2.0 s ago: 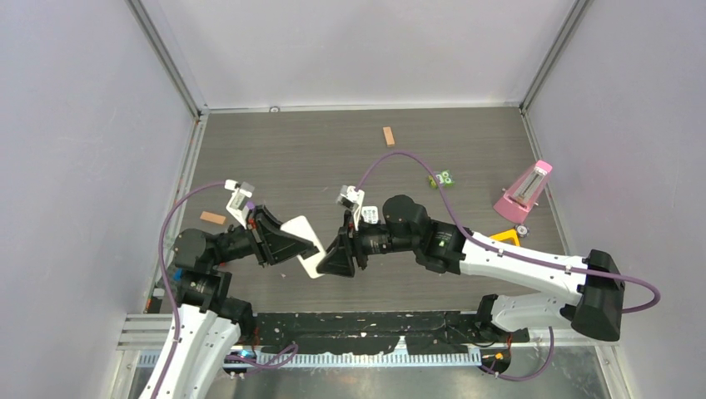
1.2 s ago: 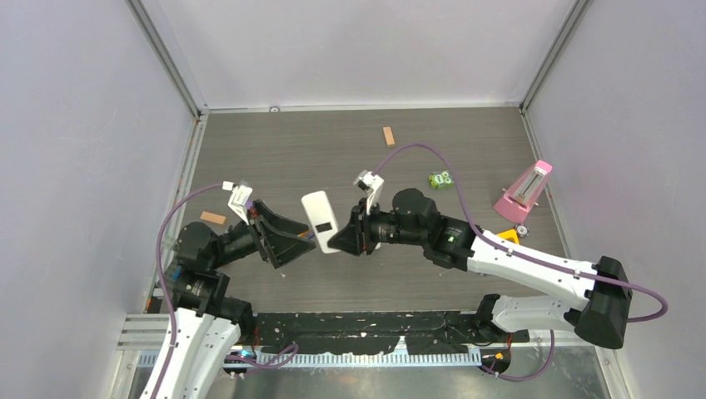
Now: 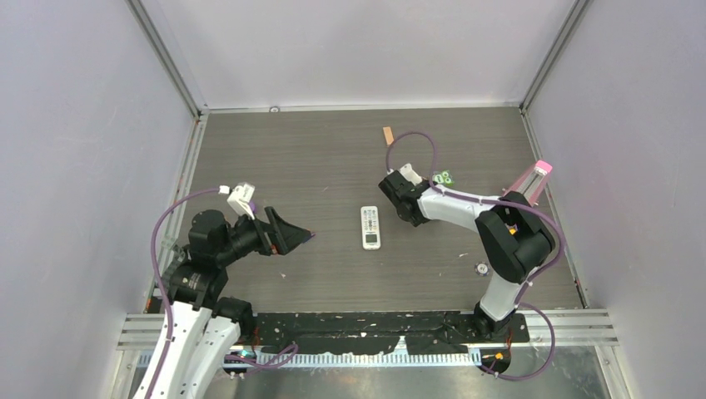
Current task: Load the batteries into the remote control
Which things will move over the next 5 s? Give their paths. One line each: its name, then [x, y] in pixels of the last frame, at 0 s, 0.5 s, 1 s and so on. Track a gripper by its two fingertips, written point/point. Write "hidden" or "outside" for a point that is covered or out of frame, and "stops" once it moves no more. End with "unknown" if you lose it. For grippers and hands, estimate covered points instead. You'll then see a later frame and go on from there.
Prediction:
white remote control: [371, 227] [371, 227] [371, 227] [371, 227] [371, 227] [370, 227] [350, 232] [332, 214] [323, 209] [321, 212] [325, 215]
robot's left gripper: [289, 231]/[310, 231] [290, 231]/[310, 231] [289, 231]/[310, 231] [285, 231]/[307, 230] [284, 233]/[306, 232] [283, 235]/[305, 234] [287, 234]/[308, 235] [300, 219]/[310, 222] [308, 205]/[307, 214] [326, 209]/[325, 213] [334, 213]/[335, 217]
robot's right gripper: [437, 212]/[442, 209] [427, 222]/[439, 214] [406, 220]/[423, 213] [362, 233]/[389, 228] [362, 243]/[381, 239] [364, 243]/[383, 236] [360, 253]/[373, 246] [332, 236]/[336, 232] [329, 231]/[328, 227] [322, 237]/[321, 233] [321, 240]/[323, 235]

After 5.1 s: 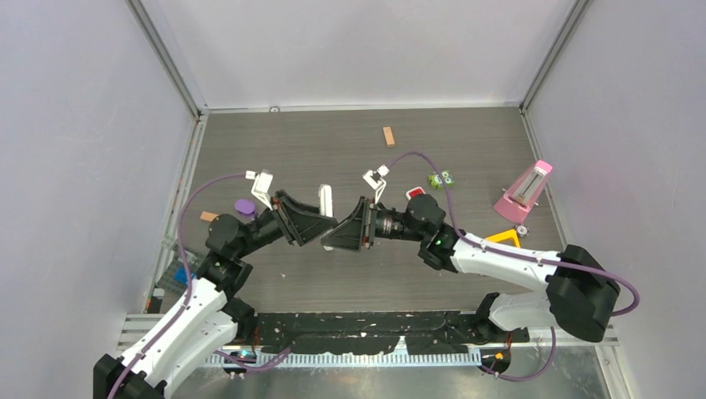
white remote control: [327, 216] [330, 219] [331, 220] [331, 220] [330, 221] [334, 223] [347, 217] [350, 214] [352, 221] [351, 243] [352, 272]
white battery cover with label: hidden [333, 205] [336, 208] [337, 209] [337, 210] [342, 212] [357, 209] [361, 208] [363, 215] [364, 240] [362, 271]
robot's left gripper: [332, 213]/[335, 218] [331, 214]/[339, 227] [334, 222]/[341, 238] [330, 220]/[338, 236] [331, 221]/[339, 238] [325, 213]/[343, 241] [332, 217]/[343, 220] [339, 212]/[339, 212] [340, 214]/[340, 214] [344, 239]/[348, 238] [346, 266]/[350, 264]
robot's right gripper: [322, 241]/[325, 235] [343, 223]/[359, 209] [338, 214]/[354, 207] [337, 226]/[343, 224] [330, 219]/[340, 217] [338, 219]/[342, 219] [356, 206]/[358, 205] [362, 203]/[363, 203] [365, 205]/[371, 206] [385, 225]/[402, 226] [376, 255]/[391, 256]

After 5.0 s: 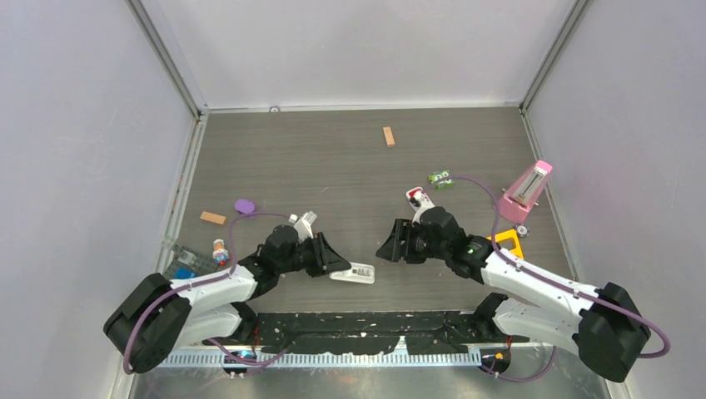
white remote control: [352, 272] [352, 272] [352, 272] [352, 272] [352, 272] [351, 272] [349, 269] [348, 267] [344, 266] [339, 267] [332, 266]
white battery cover with label: [362, 271] [362, 271] [362, 270] [362, 270] [362, 270] [362, 270] [360, 268] [358, 266] [354, 263] [363, 262] [383, 271]
robot's left gripper: [346, 266]/[350, 264] [345, 266]/[348, 264] [344, 266]/[348, 263] [344, 265]/[347, 263] [343, 265]/[347, 263] [343, 266]/[347, 263] [342, 264]/[346, 262] [341, 261]/[345, 258] [337, 256]/[342, 254] [333, 256]/[339, 254] [325, 252]/[332, 252]
robot's right gripper: [377, 254]/[392, 255] [366, 263]/[377, 265] [364, 265]/[373, 267] [365, 268]/[373, 270] [365, 267]/[371, 268] [363, 267]/[370, 268] [361, 266]/[367, 268] [359, 264]/[364, 266] [359, 263]/[363, 266] [359, 220]/[367, 222] [364, 237]/[380, 233]

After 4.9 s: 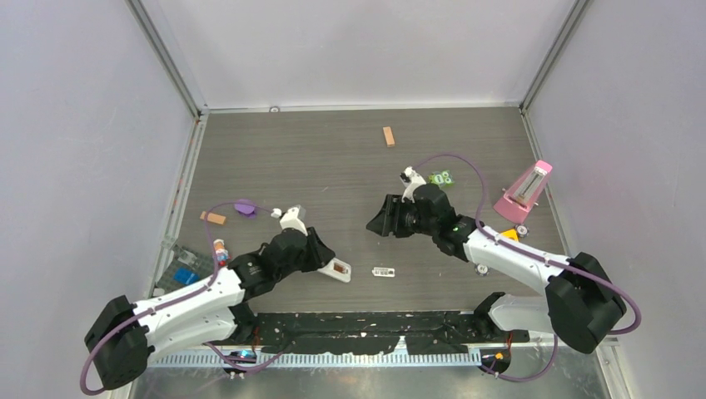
white remote control: [331, 266] [334, 268] [332, 275] [331, 273] [330, 260] [330, 259] [330, 257] [329, 256] [329, 254] [329, 253] [293, 248]
robot's left gripper: [326, 254]/[332, 253] [339, 253]/[344, 257] [345, 265]/[346, 272] [330, 240]/[339, 257] [323, 231]/[332, 242] [331, 232]/[333, 235] [334, 230]/[337, 234] [337, 236]/[339, 239] [328, 225]/[335, 233] [333, 226]/[335, 230] [275, 209]/[282, 208]
robot's right gripper: [367, 227]/[381, 227] [354, 278]/[361, 259] [340, 303]/[340, 283] [332, 288]/[332, 283] [325, 281]/[325, 276] [325, 280]/[325, 275] [325, 277]/[325, 273] [326, 275]/[325, 271] [326, 273]/[325, 269] [325, 273]/[324, 266] [326, 236]/[338, 226]

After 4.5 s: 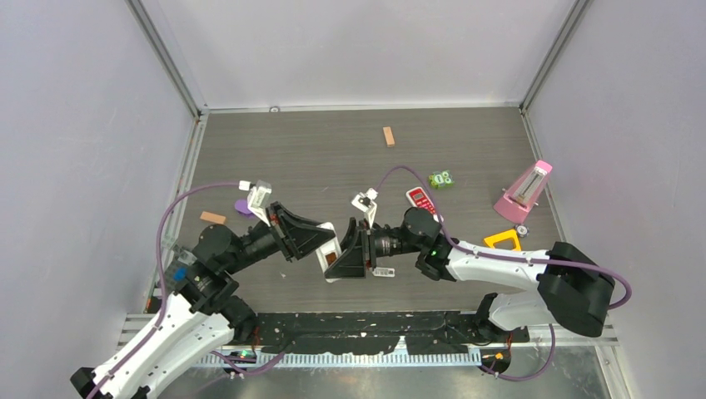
white remote control: [329, 252] [289, 247] [249, 243] [247, 246] [248, 247] [279, 250] [311, 253] [328, 255] [326, 253] [319, 249] [314, 249]
orange battery: hidden hidden [303, 234] hidden hidden hidden hidden hidden hidden [382, 241] [382, 241]
robot's left gripper: [332, 227]/[335, 230] [270, 209]/[276, 208] [237, 218]/[244, 216] [235, 221]/[242, 219] [236, 222]/[244, 219] [255, 221]/[262, 220] [324, 233]/[329, 236] [336, 235]/[339, 240] [333, 232]/[336, 237] [322, 226]/[326, 229] [314, 225]/[318, 226]
robot's right gripper: [325, 273]/[324, 264] [325, 233]/[338, 224] [302, 236]/[318, 220] [297, 236]/[308, 221] [302, 232]/[303, 231] [317, 219]/[318, 218] [364, 234]/[365, 232] [382, 241]/[382, 239] [383, 244]/[390, 229] [373, 224]/[384, 225] [377, 238]/[385, 248]

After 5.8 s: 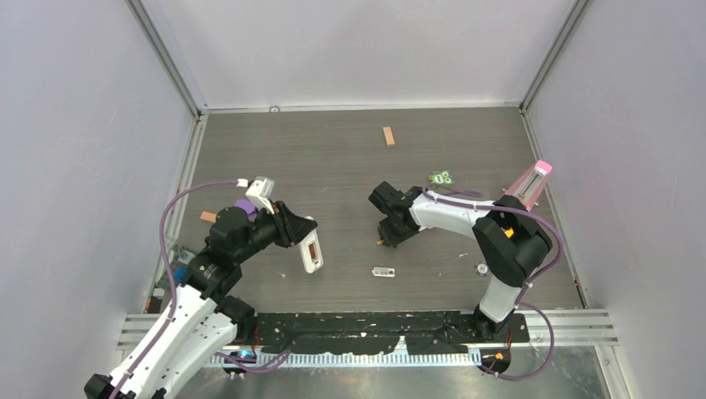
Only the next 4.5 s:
white remote control: [310, 246] [317, 247] [325, 249] [333, 250] [333, 250] [332, 247] [331, 244] stops
orange battery: [382, 241] [369, 242] [354, 244] [339, 245] stops
robot's left gripper: [310, 221]/[315, 222] [322, 229]/[326, 229] [331, 225]/[334, 224] [335, 223]/[338, 223] [336, 223]/[338, 222] [333, 220]/[335, 219] stops
robot's right gripper: [385, 240]/[386, 243] [397, 230]/[400, 232] [364, 220]/[367, 219] [337, 243]/[340, 240] [335, 244]/[337, 241] [336, 249]/[338, 247] [335, 248]/[337, 246] [335, 244]/[338, 242] [336, 246]/[338, 244] [333, 253]/[341, 246]

